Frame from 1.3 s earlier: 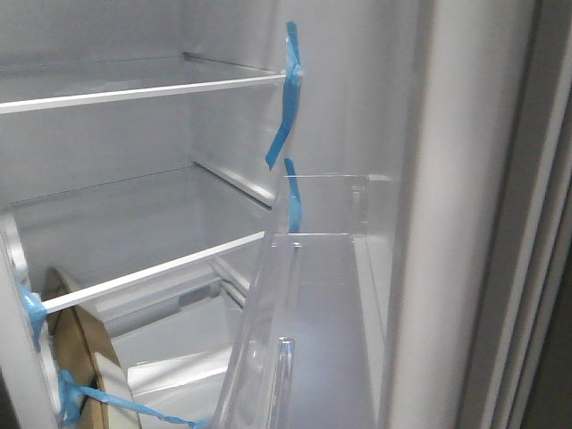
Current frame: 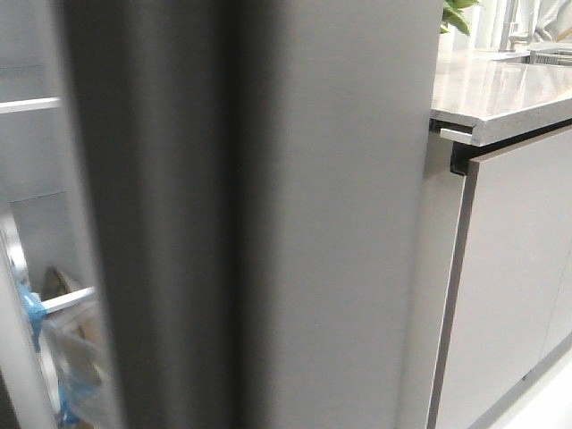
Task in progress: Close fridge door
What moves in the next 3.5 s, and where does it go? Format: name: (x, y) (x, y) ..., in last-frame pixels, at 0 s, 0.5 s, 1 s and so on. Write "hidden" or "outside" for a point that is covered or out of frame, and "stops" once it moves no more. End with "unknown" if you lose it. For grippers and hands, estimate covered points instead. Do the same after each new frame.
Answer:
dark gray fridge door: (250, 213) (222, 208) (215, 207) stops

